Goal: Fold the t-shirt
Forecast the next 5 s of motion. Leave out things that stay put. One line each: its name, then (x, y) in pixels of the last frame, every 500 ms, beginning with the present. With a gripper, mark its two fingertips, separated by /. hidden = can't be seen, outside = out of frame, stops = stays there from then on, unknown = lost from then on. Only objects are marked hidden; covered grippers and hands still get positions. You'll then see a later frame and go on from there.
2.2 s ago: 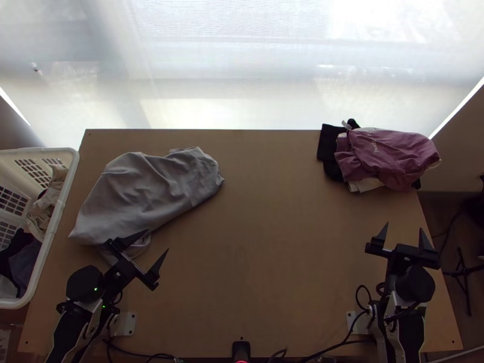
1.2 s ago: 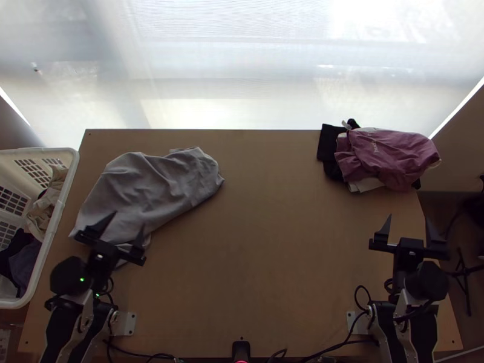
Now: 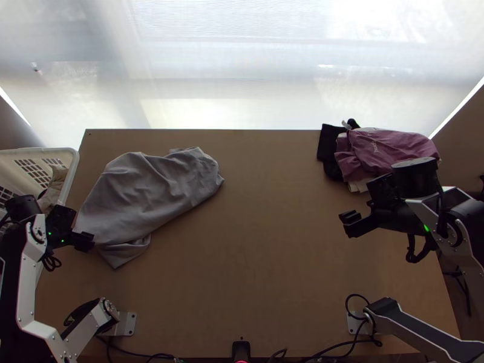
gray t-shirt: (144, 198) (144, 198) (146, 198) (166, 201) (203, 211) (244, 225) (253, 228) (253, 228) (253, 228) (253, 228) (214, 214)
robot's left gripper: (65, 230)/(92, 239) (69, 235)/(87, 240) (90, 238)/(90, 238) (160, 207)/(160, 207) (296, 236)/(296, 236) (270, 172)/(287, 200) (182, 201)/(193, 225) (173, 209)/(180, 234) (178, 199)/(183, 224) (181, 210)/(182, 218) (147, 165)/(147, 165)
robot's right gripper: (336, 218)/(366, 204) (330, 216)/(359, 200) (330, 215)/(359, 199) (334, 229)/(363, 214) (357, 234)/(388, 229) (362, 238)/(393, 235) (334, 241)/(360, 230) (315, 223)/(339, 213) (312, 224)/(334, 215) (309, 224)/(331, 215) (314, 220)/(337, 212)

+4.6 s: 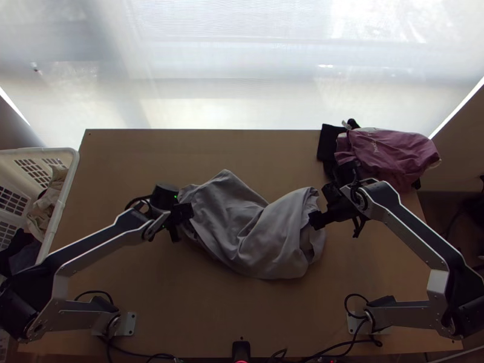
gray t-shirt: (253, 228) (204, 210) (155, 200) (163, 203) (163, 203) (163, 199) (168, 194) (186, 228) (224, 179) (225, 189) (224, 188)
robot's left gripper: (181, 209)/(181, 211) (125, 146)/(125, 146) (36, 128)/(36, 128) (48, 139)/(49, 140) (46, 140)/(46, 140) (26, 141)/(26, 141) outside outside (88, 135)/(88, 135) (131, 152)/(131, 152) (123, 147)/(123, 147)
robot's right gripper: (309, 223)/(331, 214) (316, 218)/(339, 210) (305, 223)/(328, 213) (263, 218)/(282, 203) (241, 211)/(254, 200) (271, 203)/(271, 203) (319, 208)/(319, 207) (354, 196)/(355, 196) (336, 154)/(337, 154) (305, 176)/(327, 170) (272, 243)/(287, 221)

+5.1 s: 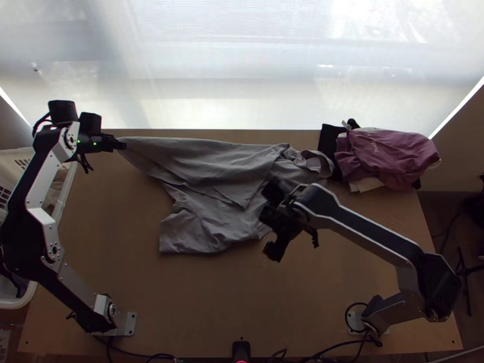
gray t-shirt: (224, 188) (224, 188) (224, 188) (224, 188) (224, 188) (224, 188) (219, 195) (232, 209) (244, 218) stops
robot's left gripper: (118, 144)/(119, 144) (112, 140)/(112, 140) (114, 139)/(114, 139) (114, 138)/(114, 138) (115, 138)/(115, 138) (115, 137)/(116, 137) (105, 144)/(106, 144) (72, 176)/(72, 177) (112, 196)/(113, 197) (109, 176)/(128, 184) (118, 190)/(124, 216)
robot's right gripper: (267, 254)/(281, 231) (256, 264)/(267, 238) (243, 260)/(253, 233) (228, 258)/(236, 232) (227, 253)/(231, 235) (223, 241)/(223, 240) (239, 222)/(239, 221) (298, 226)/(298, 225) (287, 243)/(288, 242) (284, 234)/(284, 233) (283, 233)/(283, 232)

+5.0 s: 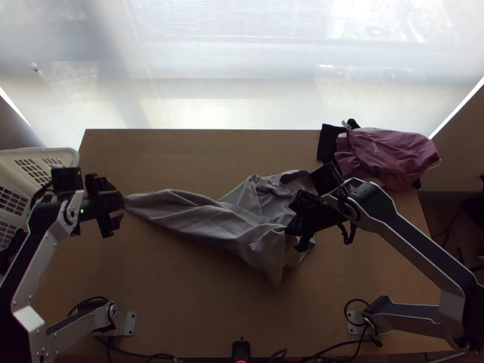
gray t-shirt: (241, 219) (242, 219) (243, 219) (243, 219) (243, 220) (244, 221) (244, 221) (244, 221) (243, 220) (234, 219) (219, 217)
robot's left gripper: (118, 190)/(124, 216) (137, 205)/(137, 230) (140, 207)/(139, 220) (136, 195)/(136, 195) (133, 198)/(138, 219) (149, 221)/(148, 243) (146, 206)/(145, 227) (140, 205)/(139, 217) (130, 201)/(130, 201) (94, 184)/(94, 184) (56, 176)/(56, 176)
robot's right gripper: (283, 233)/(283, 232) (285, 232)/(285, 231) (286, 232)/(287, 231) (286, 240)/(287, 239) (288, 247)/(288, 246) (287, 247)/(288, 246) (287, 246)/(288, 245) (287, 246)/(287, 245) (288, 250)/(288, 249) (299, 244)/(300, 243) (362, 203)/(363, 202)

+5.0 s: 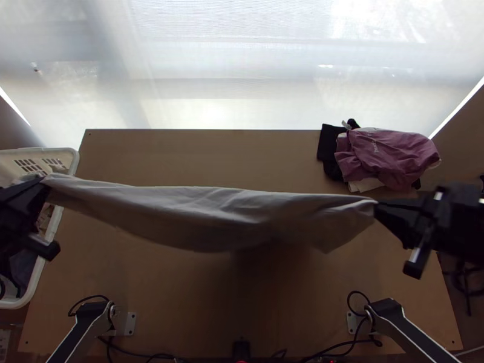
gray t-shirt: (219, 217) (231, 235) (232, 232) (237, 217) (237, 213) (236, 209) (235, 206) (235, 208) (236, 210) (239, 211) (242, 210)
robot's left gripper: (56, 176)/(56, 176) (21, 194)/(21, 194) (90, 168)/(90, 168) (146, 132)/(146, 132) (158, 122)/(158, 122) (160, 146)/(160, 146) (154, 164)/(154, 164) (165, 185)/(165, 185) (160, 193)/(161, 193) (145, 177)/(163, 191) (143, 171)/(163, 187)
robot's right gripper: (362, 203)/(363, 202) (418, 189)/(419, 188) (357, 163)/(357, 162) (317, 137)/(317, 137) (303, 128)/(304, 127) (306, 149)/(306, 149) (319, 166)/(319, 166) (307, 184)/(308, 184) (308, 196)/(310, 195) (305, 200)/(324, 194) (293, 189)/(313, 182)

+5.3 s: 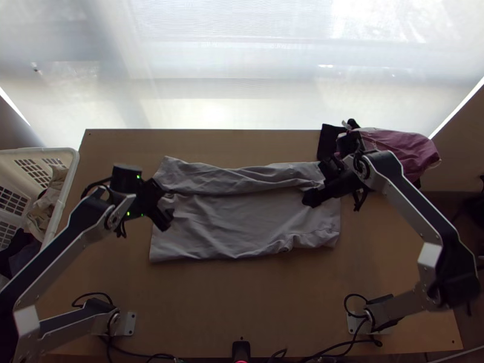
gray t-shirt: (242, 210) (242, 210) (242, 210) (242, 210) (242, 209) (242, 215) (243, 225) (244, 214) stops
robot's left gripper: (157, 191)/(174, 212) (165, 228)/(174, 253) (171, 243)/(175, 269) (168, 238)/(172, 261) (168, 245)/(168, 245) (158, 250)/(158, 250) (154, 241)/(154, 241) (169, 199)/(169, 199) (175, 189)/(175, 189) (175, 188)/(175, 188) (169, 183)/(169, 184)
robot's right gripper: (300, 204)/(321, 194) (308, 248)/(326, 227) (309, 259)/(324, 235) (307, 254)/(320, 233) (309, 239)/(309, 238) (312, 258)/(312, 257) (314, 265)/(314, 265) (314, 237)/(314, 237) (322, 234)/(322, 234) (314, 220)/(321, 217) (312, 213)/(332, 205)

